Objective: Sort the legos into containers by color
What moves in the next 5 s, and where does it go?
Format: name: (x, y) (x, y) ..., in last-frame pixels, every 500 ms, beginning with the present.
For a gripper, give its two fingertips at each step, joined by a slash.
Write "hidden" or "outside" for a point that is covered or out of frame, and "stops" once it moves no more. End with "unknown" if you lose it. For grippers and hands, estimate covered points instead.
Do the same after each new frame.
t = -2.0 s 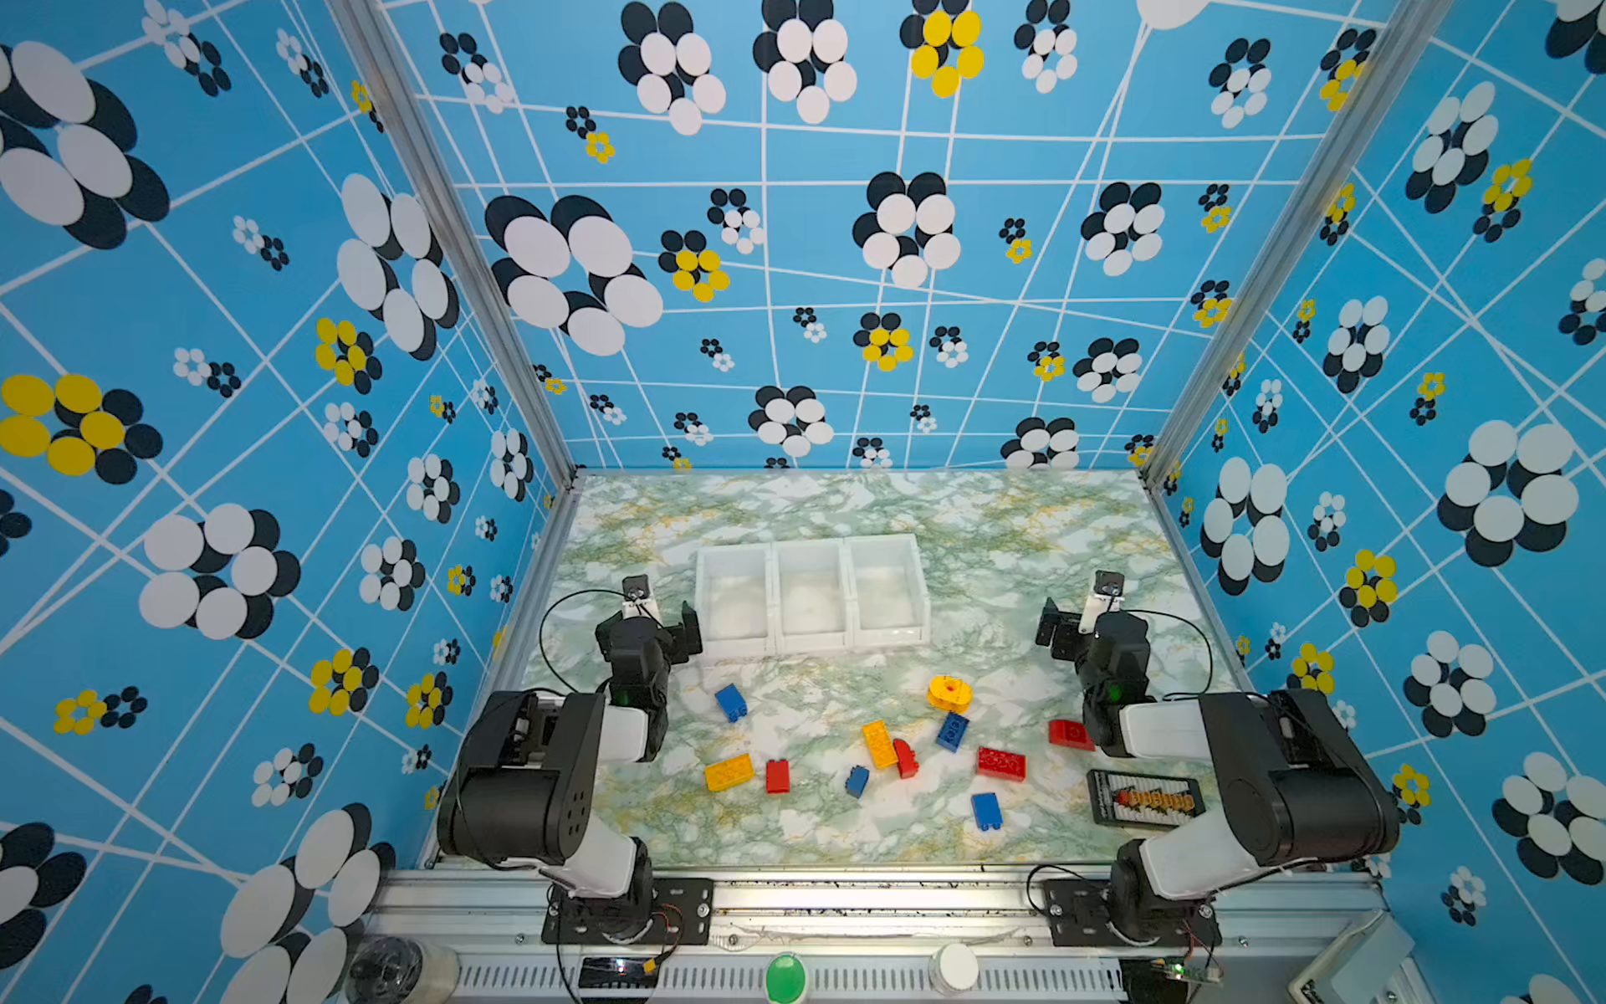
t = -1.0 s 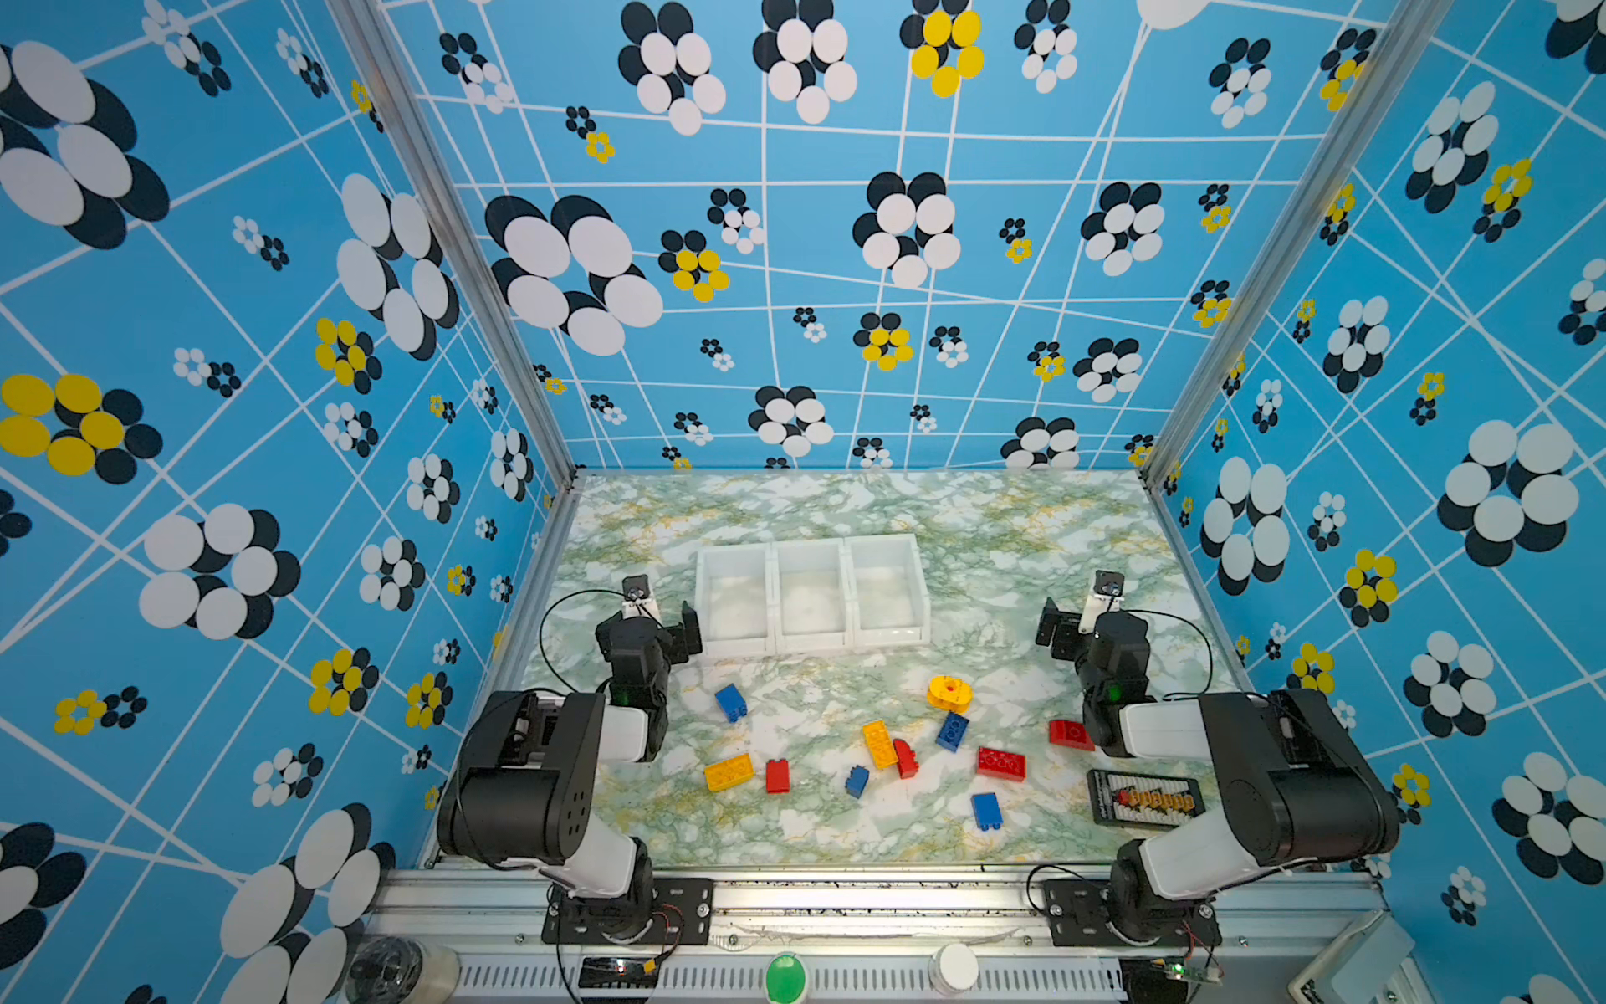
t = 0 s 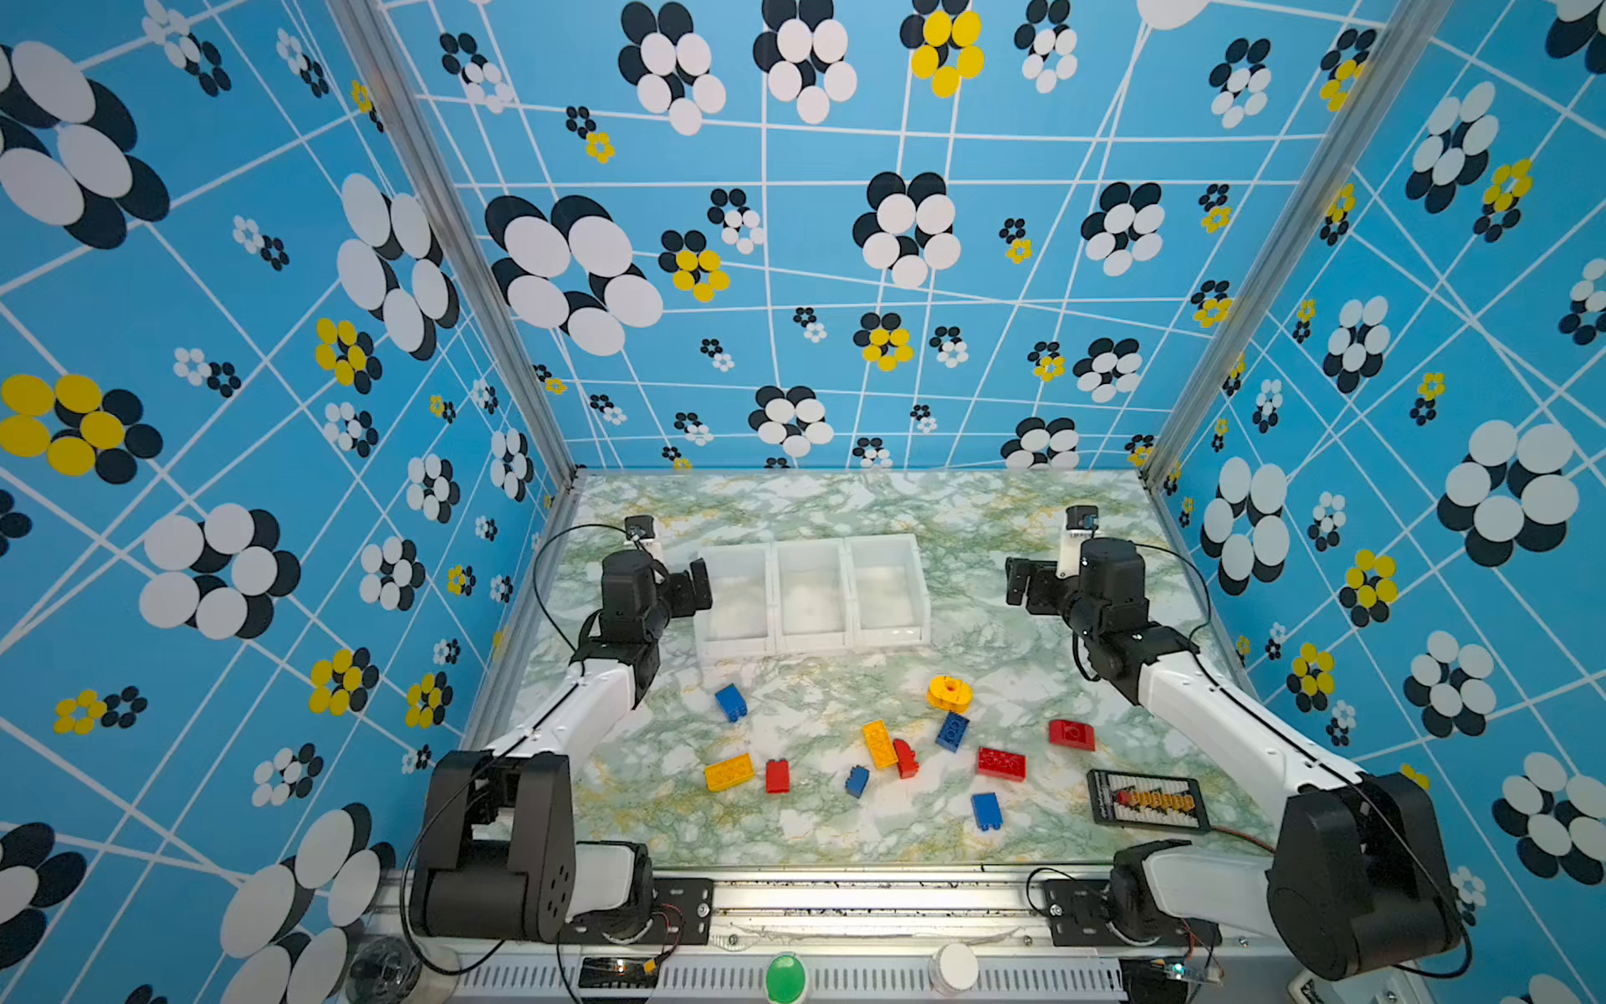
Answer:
white three-compartment tray: (813, 595) (827, 595) (841, 595) (856, 595) stops
red lego brick: (1072, 733) (1072, 733) (1072, 733) (1072, 733) (1072, 733) (1072, 733) (1072, 733) (1072, 733) (1069, 730) (1048, 697) (981, 608)
robot's left gripper: (643, 568)/(703, 563) (690, 581)/(741, 575) (719, 587)/(768, 579) (738, 586)/(788, 578) (713, 561)/(772, 554) (716, 574)/(776, 570) (719, 587)/(779, 585) stops
robot's right gripper: (1009, 562)/(1070, 564) (975, 577)/(1033, 579) (971, 579)/(1028, 582) (968, 585)/(1025, 588) (1002, 612)/(1062, 631) (1043, 670)/(1085, 722) (1048, 695)/(1074, 752) (1054, 704)/(1071, 753) (1058, 714)/(1069, 749) (1049, 699)/(1057, 718) (958, 592)/(974, 603)

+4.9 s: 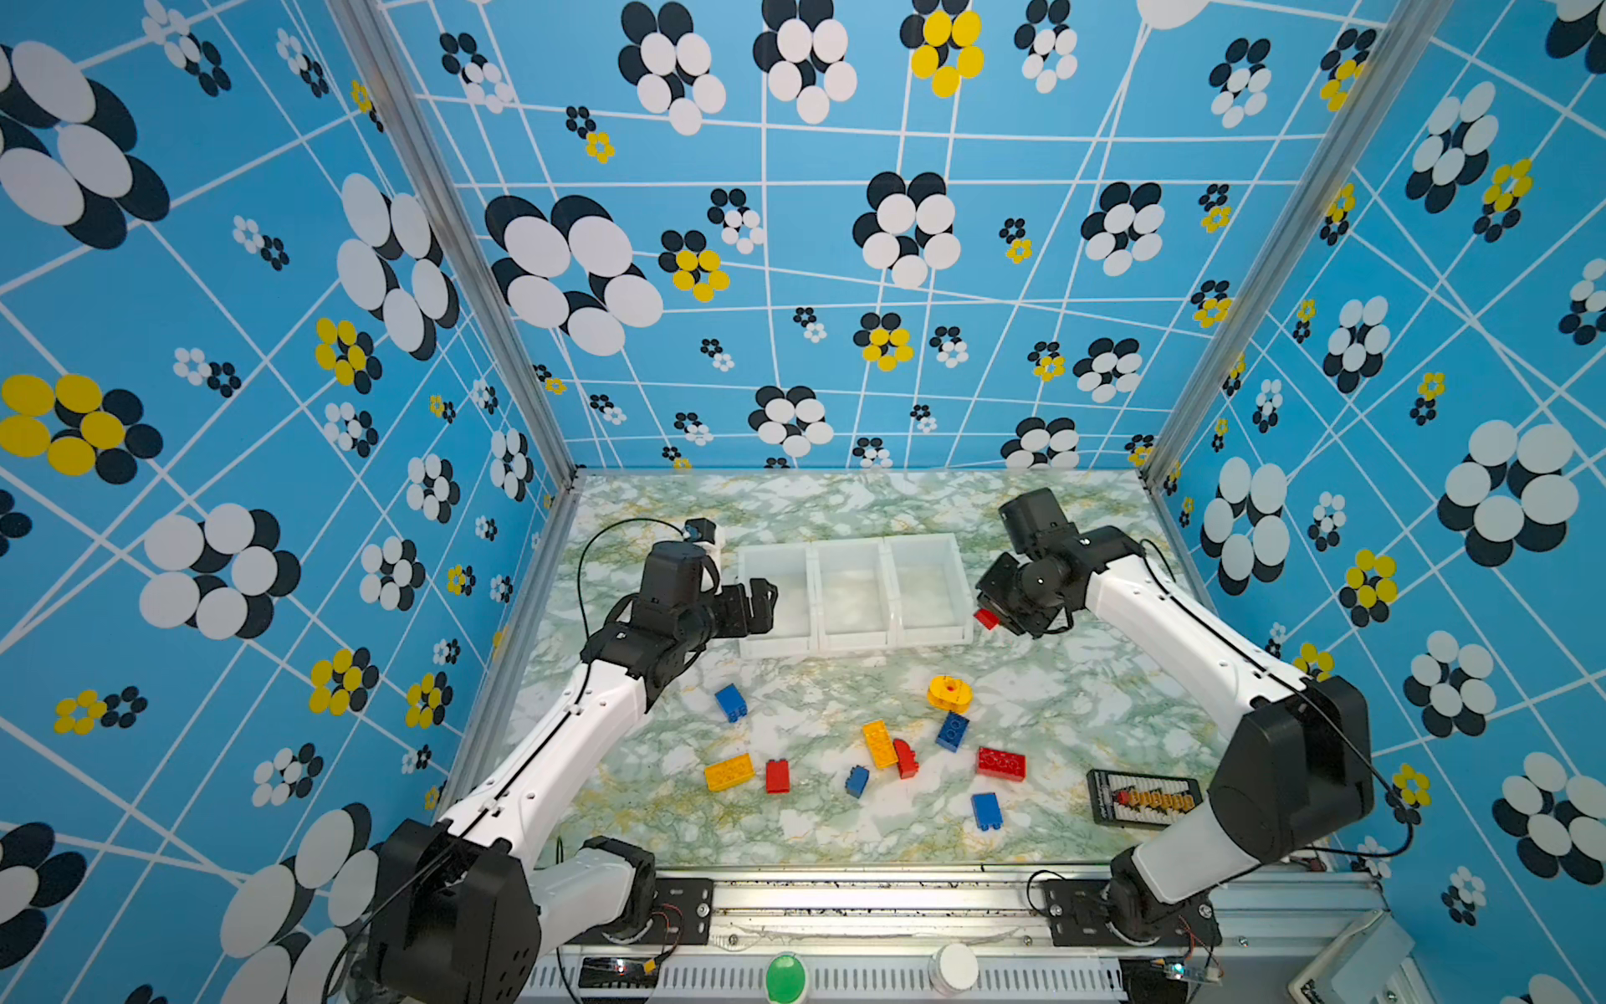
red lego brick: (994, 615) (931, 580) (925, 593) stops
blue lego brick: (730, 703) (730, 703) (730, 703) (730, 703) (730, 703) (730, 703) (730, 703) hidden hidden hidden (775, 607)
robot's left gripper: (717, 596)/(776, 592) (702, 611)/(760, 600) (688, 649)/(746, 630) (657, 674)/(716, 645) (685, 696)/(737, 669) (704, 704)/(745, 682) (718, 711)/(745, 697) (724, 698)/(744, 689) (747, 607)/(768, 600) (763, 593)/(782, 588) (763, 593)/(792, 586)
robot's right gripper: (981, 603)/(996, 617) (918, 576)/(935, 582) (911, 591)/(937, 596) (911, 583)/(948, 590) (913, 584)/(956, 593) (921, 589)/(966, 599) (927, 598)/(973, 609) (933, 596)/(978, 608) (934, 596)/(979, 608) (939, 604)/(984, 616) (944, 623)/(990, 635)

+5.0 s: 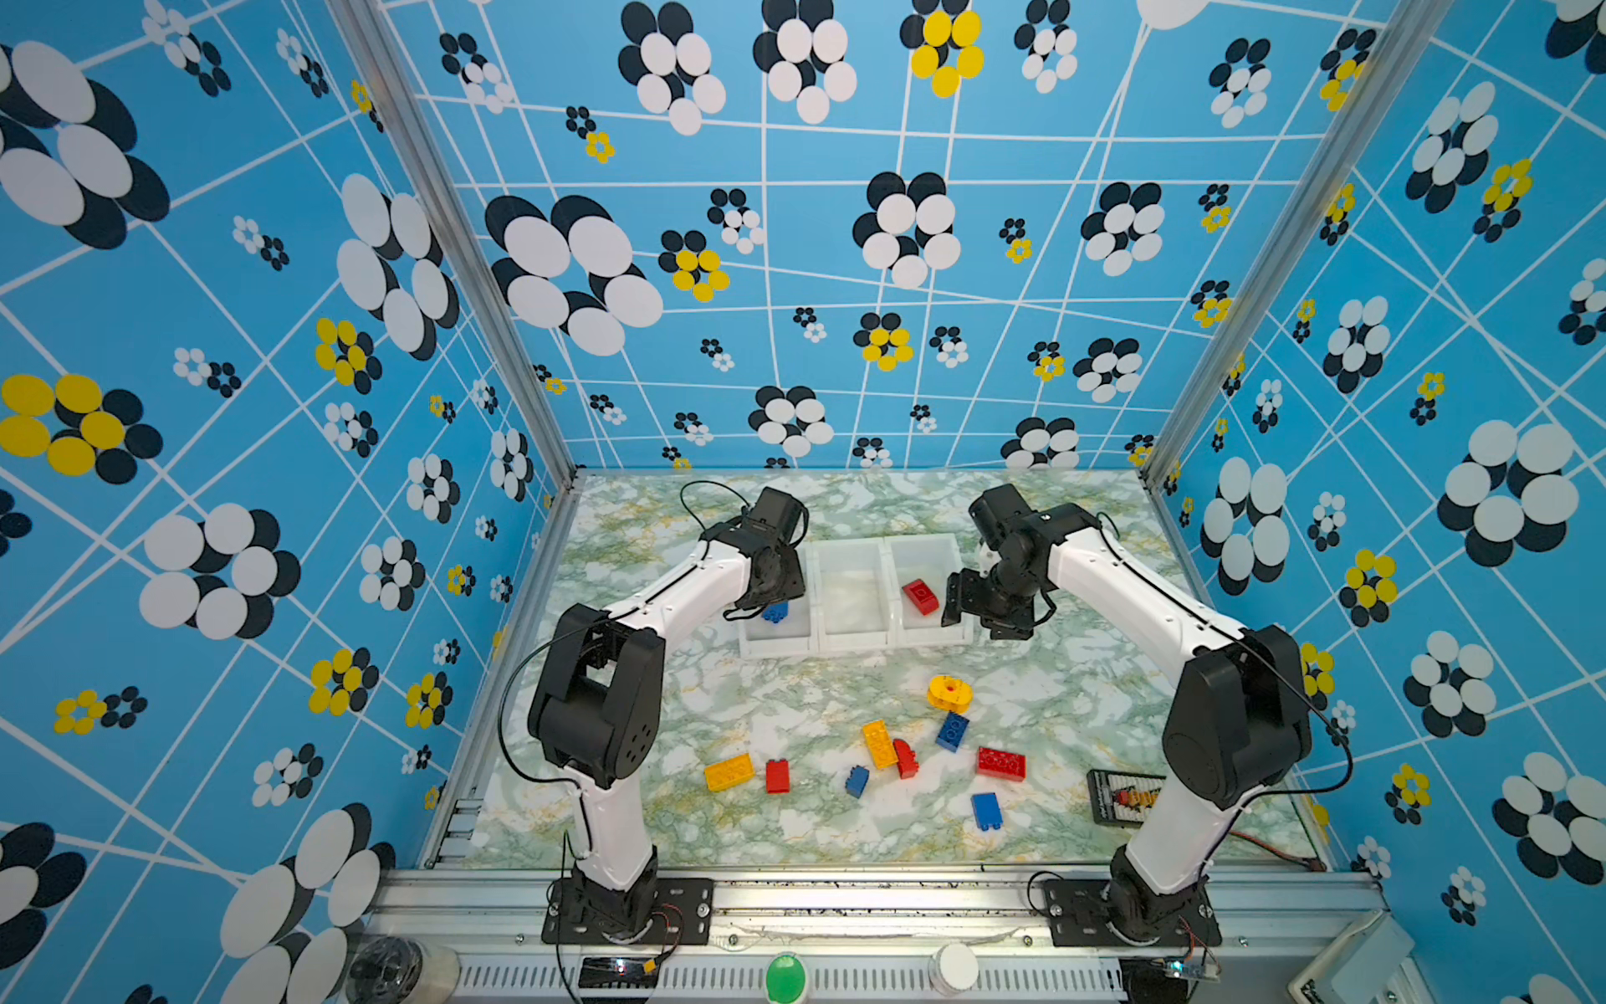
rounded yellow lego brick: (949, 693) (949, 693) (949, 693) (949, 693) (950, 694) (952, 695) (954, 695) (951, 690) (930, 661) (863, 608) (858, 600)
robot's left gripper: (763, 593)/(792, 586) (758, 591)/(795, 581) (749, 591)/(795, 579) (741, 598)/(791, 584) (734, 603)/(785, 588) (731, 603)/(783, 587) (731, 603)/(783, 588) (729, 604)/(781, 588) (717, 608)/(769, 591) (687, 628)/(740, 606) (670, 646)/(722, 620)
robot's right gripper: (944, 623)/(990, 635) (942, 642)/(988, 652) (934, 668)/(980, 664) (923, 689)/(973, 677) (927, 699)/(972, 680) (930, 705)/(964, 687) (933, 698)/(959, 684) (935, 694)/(961, 680) (906, 658)/(934, 645) (839, 602)/(867, 591) (839, 598)/(866, 589)

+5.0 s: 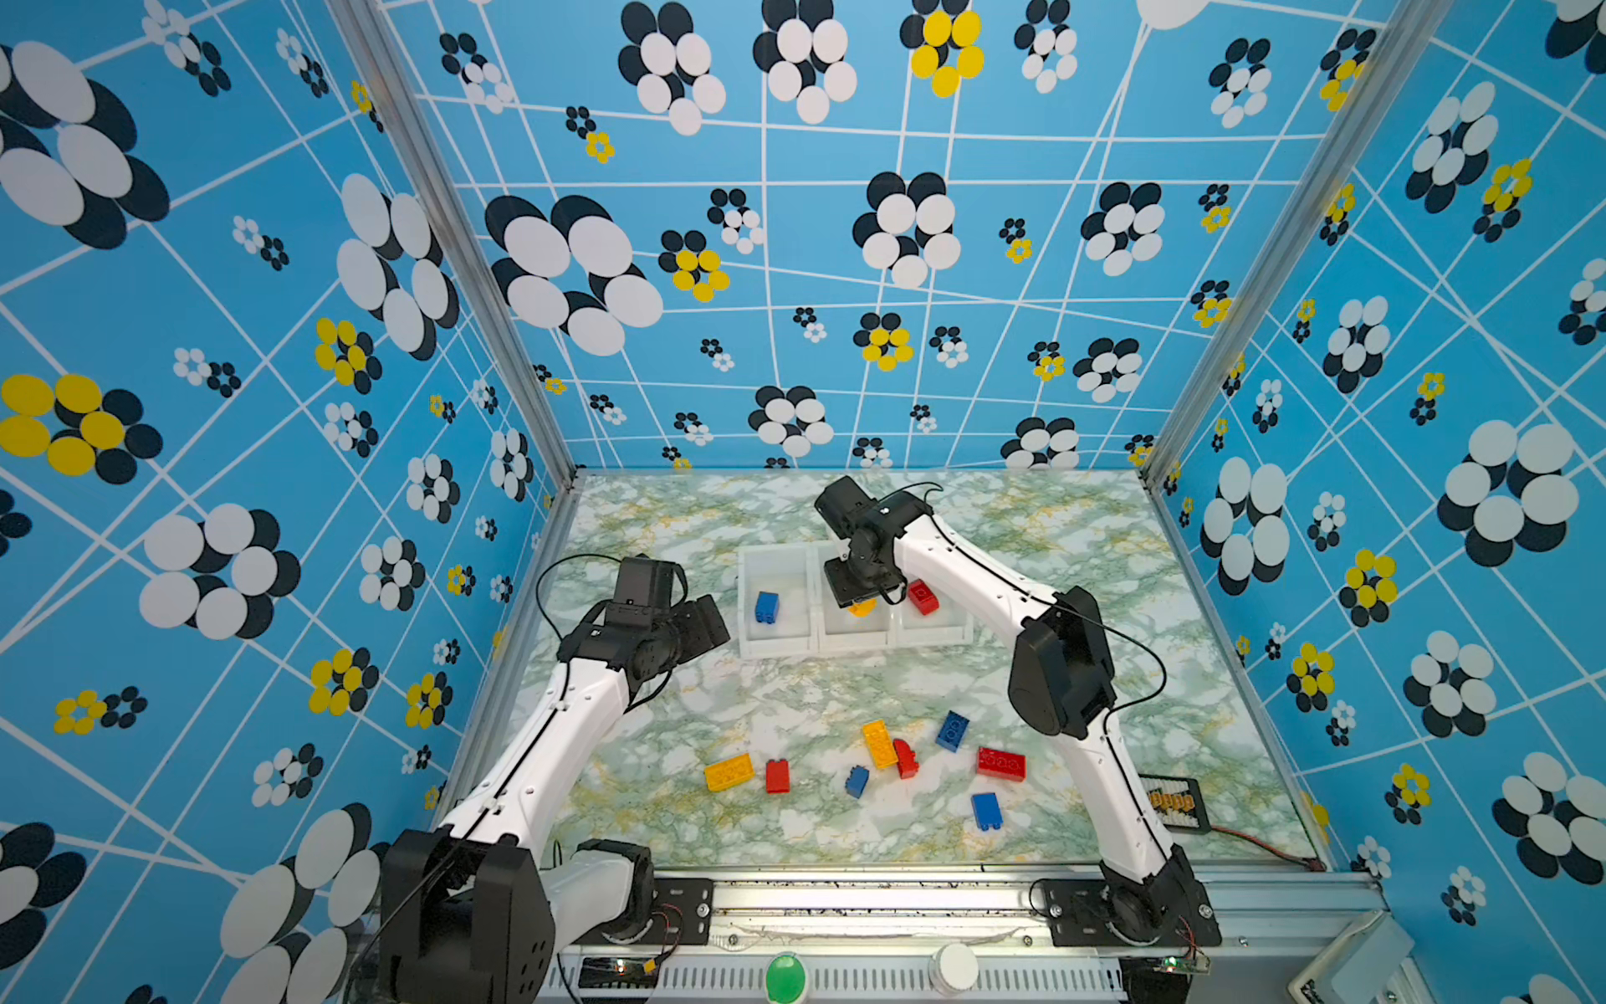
long yellow lego brick: hidden hidden hidden (590, 718) (590, 718) (590, 718) (597, 718) (606, 718) (614, 714) (617, 713) (663, 663)
robot's left gripper: (669, 647)/(722, 621) (649, 658)/(704, 629) (588, 691)/(644, 652) (560, 704)/(613, 666) (564, 705)/(616, 675) (573, 715)/(622, 688) (586, 719)/(631, 693) (599, 722)/(639, 700) (607, 724)/(635, 709) (613, 720)/(633, 710) (651, 668)/(672, 661)
robot's right gripper: (839, 597)/(866, 588) (831, 593)/(871, 579) (832, 608)/(874, 594) (832, 608)/(877, 594) (834, 603)/(881, 589) (845, 620)/(893, 607) (856, 622)/(905, 613) (862, 628)/(911, 621) (866, 628)/(915, 622) stops

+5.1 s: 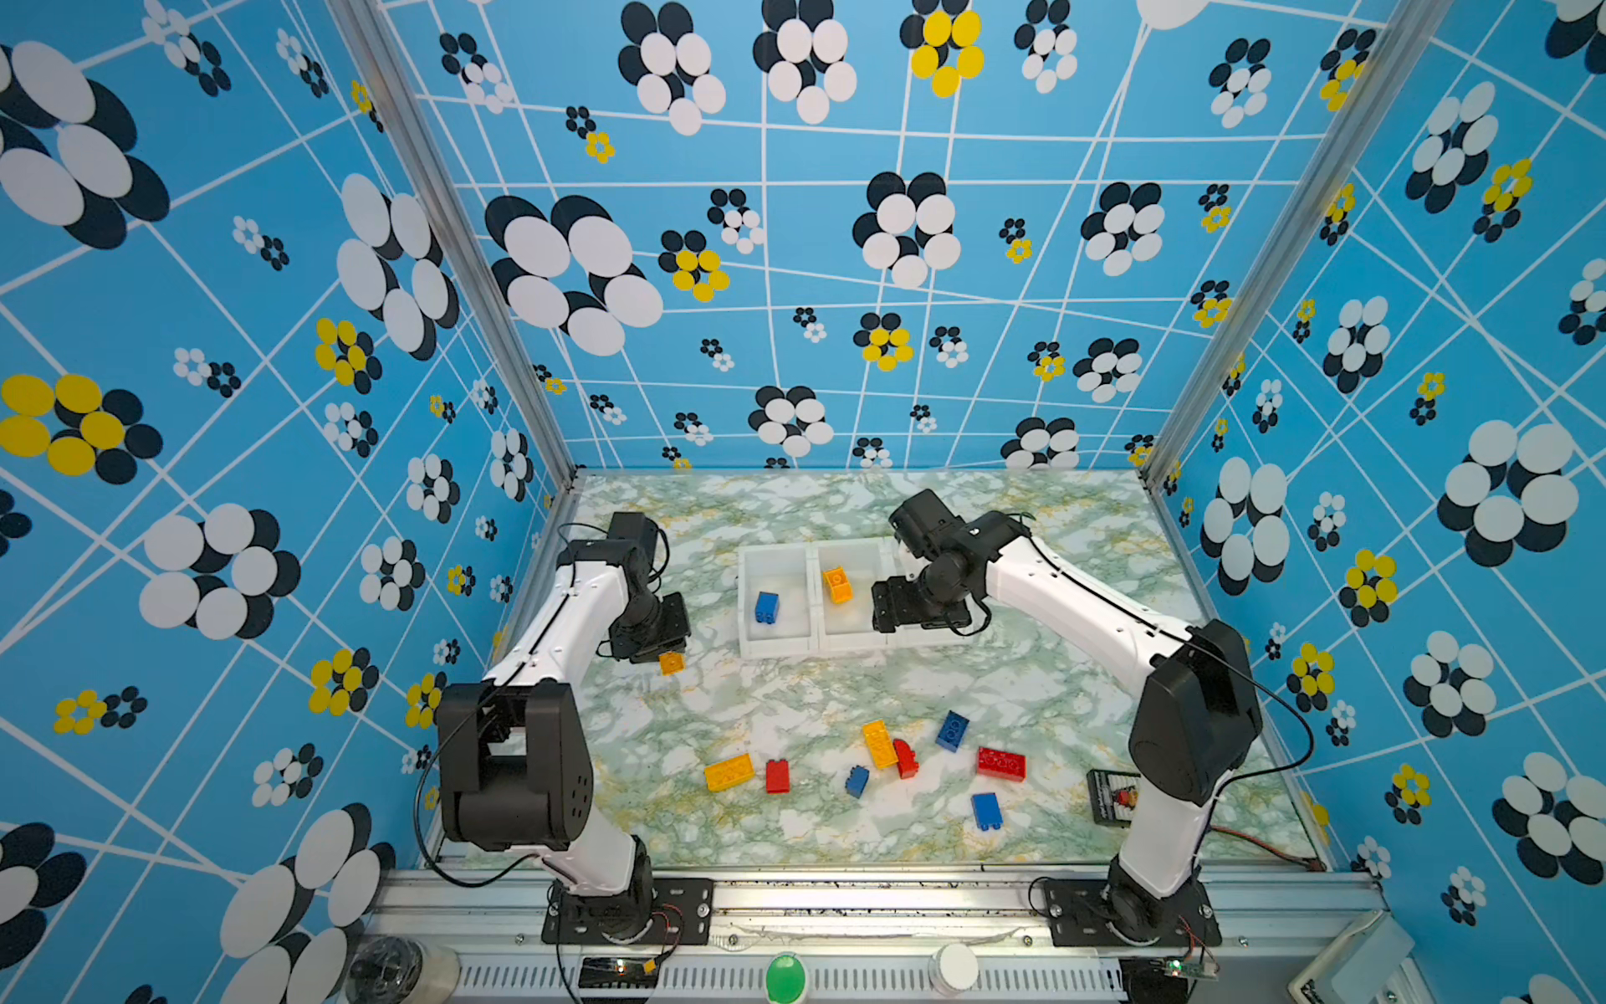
long yellow lego brick: (670, 655) (775, 595) (846, 590) (859, 590) (865, 601) stops
robot's left gripper: (663, 657)/(684, 649) (768, 592)/(788, 587) (843, 587)/(862, 584) (855, 583)/(876, 581) (848, 583)/(886, 581) (846, 568)/(897, 564) (825, 572)/(881, 564) (818, 575)/(873, 568) (812, 576)/(868, 571) stops
robot's right gripper: (876, 625)/(926, 621) (900, 638)/(954, 641) (928, 629)/(983, 638) (938, 628)/(993, 639) (942, 636)/(997, 648) (961, 676)/(1022, 693) (976, 723)/(1042, 741) (977, 746)/(1039, 761) (974, 752)/(1032, 765) stops

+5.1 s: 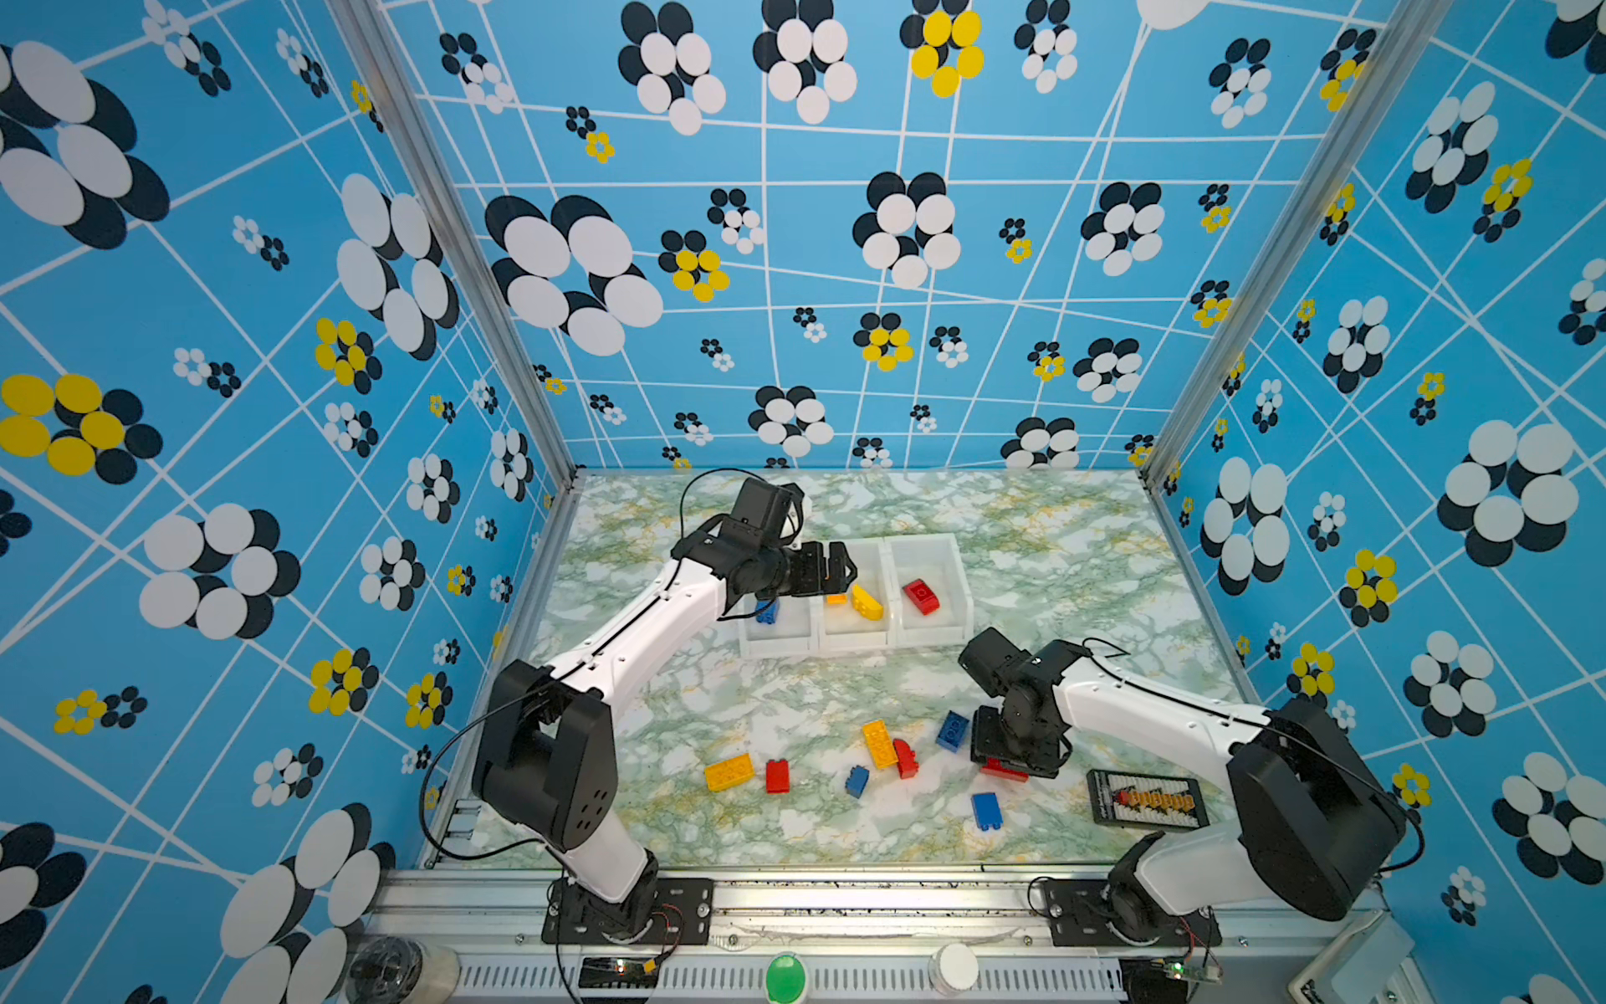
long red lego brick: (1004, 763) (968, 674) (941, 599) (928, 560) stops
robot's left gripper: (801, 579)/(856, 573) (788, 587)/(843, 581) (774, 600)/(829, 593) (757, 610)/(814, 600) (742, 624)/(801, 612) (724, 644)/(784, 628) (705, 706)/(768, 688) (700, 763)/(762, 747) (698, 783)/(760, 759) stops
robot's right gripper: (981, 760)/(1024, 769) (945, 669)/(987, 681) (918, 588)/(956, 600) (911, 555)/(947, 565) (902, 554)/(945, 565) (900, 556)/(945, 566) (913, 571)/(963, 582) (919, 594)/(970, 606) (923, 603)/(975, 615) stops

